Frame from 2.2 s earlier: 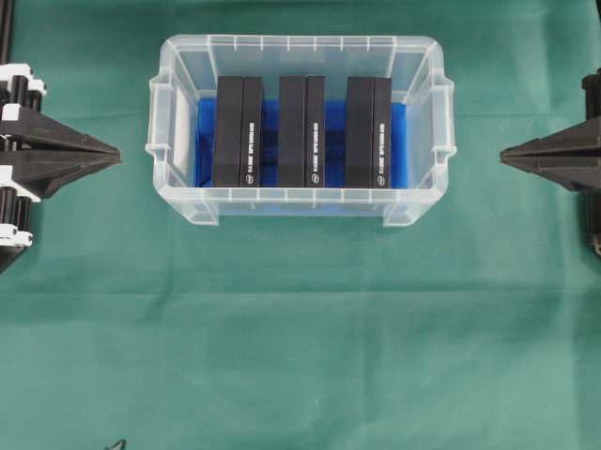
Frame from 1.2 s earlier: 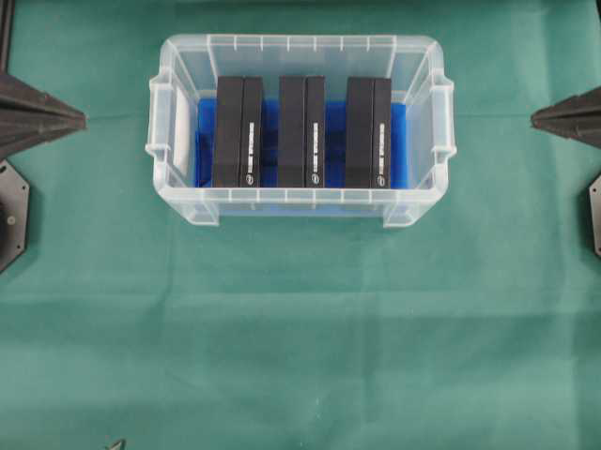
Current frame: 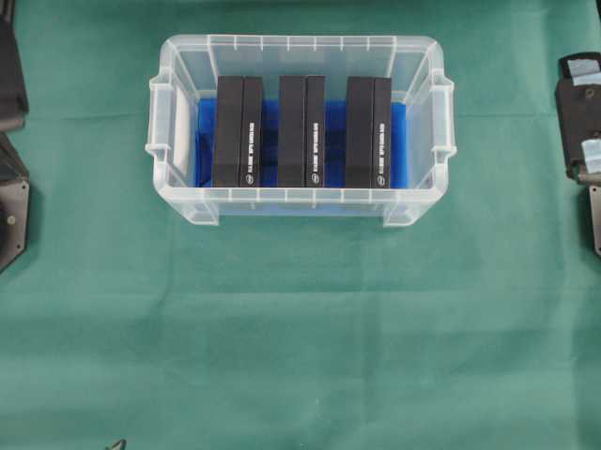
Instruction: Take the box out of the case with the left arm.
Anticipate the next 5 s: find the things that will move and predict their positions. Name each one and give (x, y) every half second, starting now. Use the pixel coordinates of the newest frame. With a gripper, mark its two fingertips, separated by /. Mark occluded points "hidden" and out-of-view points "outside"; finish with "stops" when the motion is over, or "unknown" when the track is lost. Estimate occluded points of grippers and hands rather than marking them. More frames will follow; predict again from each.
left gripper: (21, 126)/(26, 120) outside outside outside outside (40, 112)/(45, 111) (67, 111)/(84, 110) (122, 114)/(170, 115) (177, 118)/(256, 121) (242, 117)/(326, 119) (259, 112)/(343, 115)

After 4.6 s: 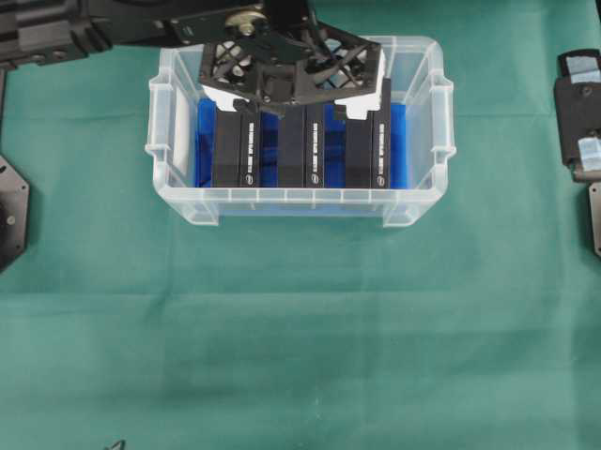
left gripper: (254, 116)/(338, 118) (260, 112)/(344, 114) (258, 112)/(342, 115) (257, 112)/(340, 115) (255, 114)/(338, 116) (253, 119)/(333, 121) (259, 129)/(333, 131) (262, 133)/(331, 136) (262, 137)/(328, 139) (265, 142)/(327, 143) (273, 142)/(323, 142)

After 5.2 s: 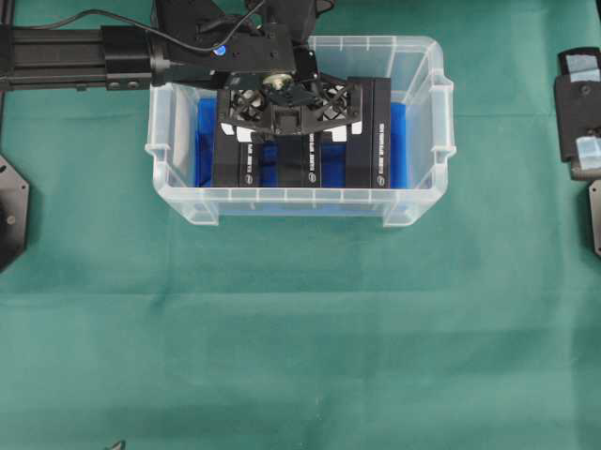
black camera box: (299, 133) (301, 132) (305, 127) (309, 115) (297, 99) (290, 92) (290, 92) (290, 92) (290, 92) (290, 92) (295, 166)
left gripper: (276, 142)/(321, 142) (278, 141)/(324, 141) (281, 134)/(329, 134) (283, 115)/(334, 115) (268, 93)/(326, 93) (260, 83)/(320, 83) (260, 83)/(320, 83) (260, 83)/(320, 83) (260, 83)/(320, 83) (260, 83)/(320, 83) (263, 161)/(325, 161)

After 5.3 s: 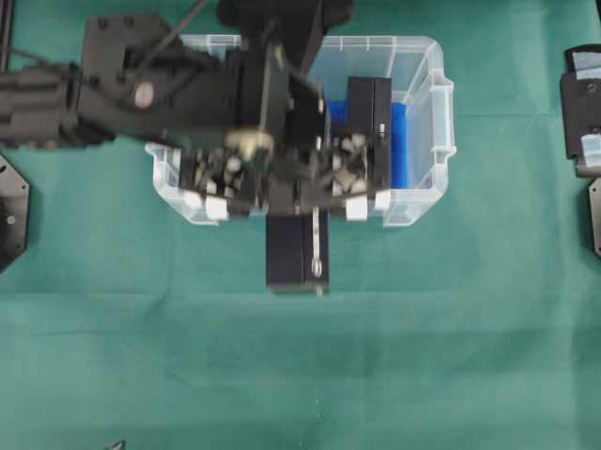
black camera box: (298, 218) (294, 271) (292, 299) (297, 301) (299, 304) (296, 308) stops
left gripper: (266, 216)/(329, 216) (262, 274)/(325, 272) (261, 305)/(323, 303) (269, 307)/(325, 306) (274, 310)/(325, 309) (272, 315)/(320, 314) (267, 315)/(318, 316) (262, 312)/(325, 314) (257, 308)/(331, 312) (261, 299)/(339, 307) (167, 292)/(247, 300)

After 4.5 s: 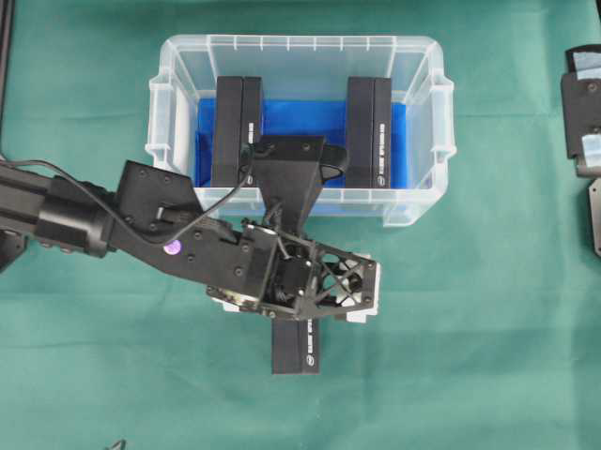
left gripper: (261, 299)/(339, 307) (166, 292)/(247, 300) (77, 286)/(158, 295) (27, 278)/(107, 290) (20, 247)/(100, 258) (13, 190)/(93, 198) (6, 133)/(86, 138) (5, 122)/(85, 125) (33, 116)/(119, 119) (108, 113)/(194, 116) (171, 111)/(255, 114)

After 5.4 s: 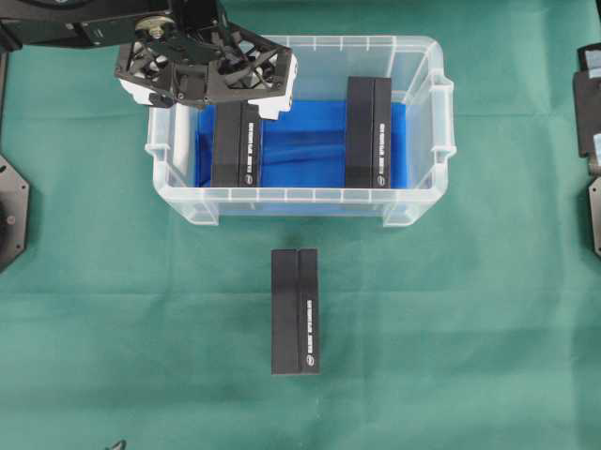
left gripper: (171, 111)/(255, 114) (171, 111)/(255, 114) (171, 111)/(255, 114) (175, 118)/(257, 121) (182, 130)/(257, 133) (190, 140)/(260, 144) (196, 147)/(262, 150) (200, 148)/(262, 151) (211, 146)/(260, 148) (212, 145)/(260, 146) (209, 140)/(259, 140)

